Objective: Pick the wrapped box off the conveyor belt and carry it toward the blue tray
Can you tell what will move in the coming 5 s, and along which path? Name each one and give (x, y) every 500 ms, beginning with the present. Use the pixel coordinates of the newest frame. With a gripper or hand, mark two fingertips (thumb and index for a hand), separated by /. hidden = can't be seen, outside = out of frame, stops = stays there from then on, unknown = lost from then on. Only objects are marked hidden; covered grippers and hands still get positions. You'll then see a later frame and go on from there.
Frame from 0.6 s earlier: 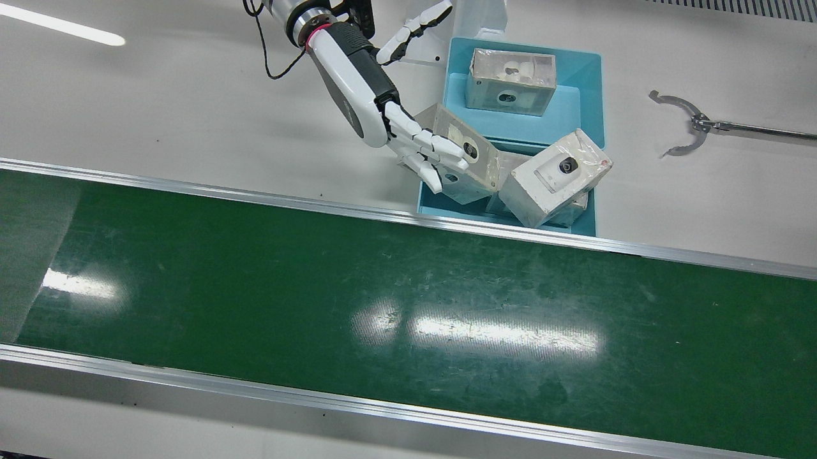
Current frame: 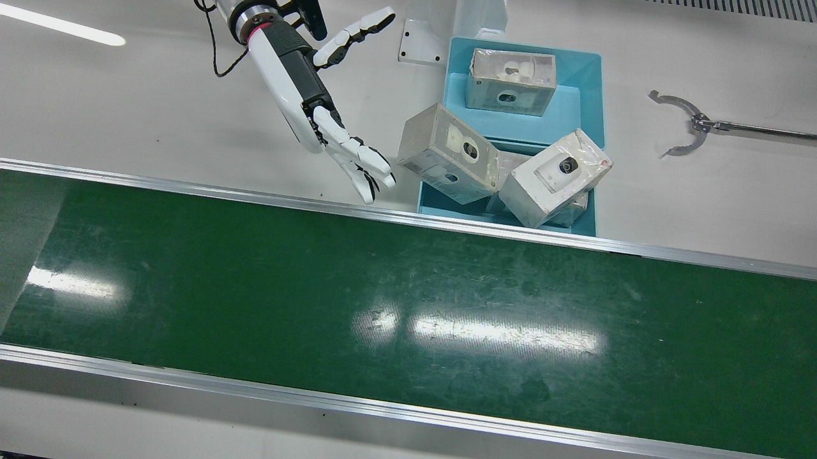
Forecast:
large white wrapped box: hidden hidden hidden hidden (816, 370) (810, 374) (804, 380) (796, 380) (787, 377) (771, 370) (761, 367)
five-fingered robot hand: (393, 14)/(393, 181) (364, 9)/(378, 164) (335, 3)/(363, 147) (321, 0)/(354, 143) (327, 0)/(351, 156) (327, 0)/(349, 160) (326, 0)/(347, 162) (327, 0)/(348, 162) (328, 0)/(351, 159) (320, 0)/(349, 155) (316, 0)/(343, 156)
metal reacher claw: (652, 94)/(663, 156) (653, 94)/(663, 153) (653, 93)/(664, 151) (620, 104)/(632, 168) (543, 129)/(559, 213) (581, 118)/(604, 194) (640, 101)/(671, 165) (587, 99)/(603, 164) (492, 103)/(485, 176) outside (776, 107)/(802, 157)

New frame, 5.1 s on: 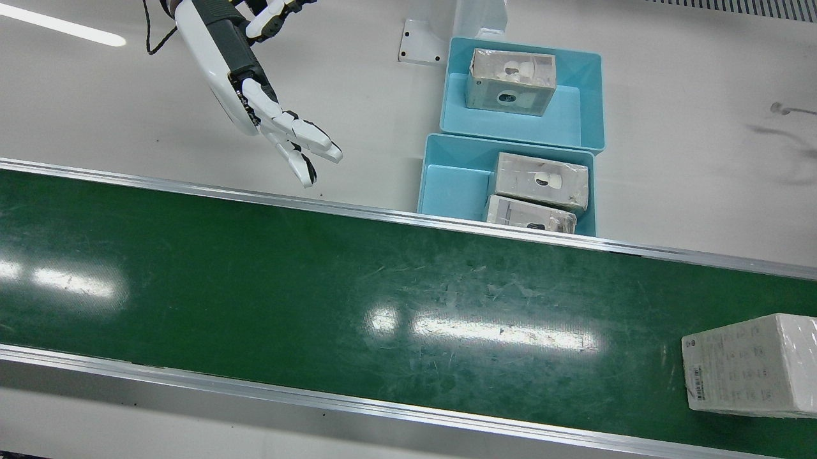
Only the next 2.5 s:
large white wrapped box: (758, 366) (746, 363) (727, 359) (697, 355) (667, 350) (651, 348)
metal reacher claw: (776, 107)/(802, 157) (743, 109)/(764, 155) (724, 110)/(742, 154) outside outside outside

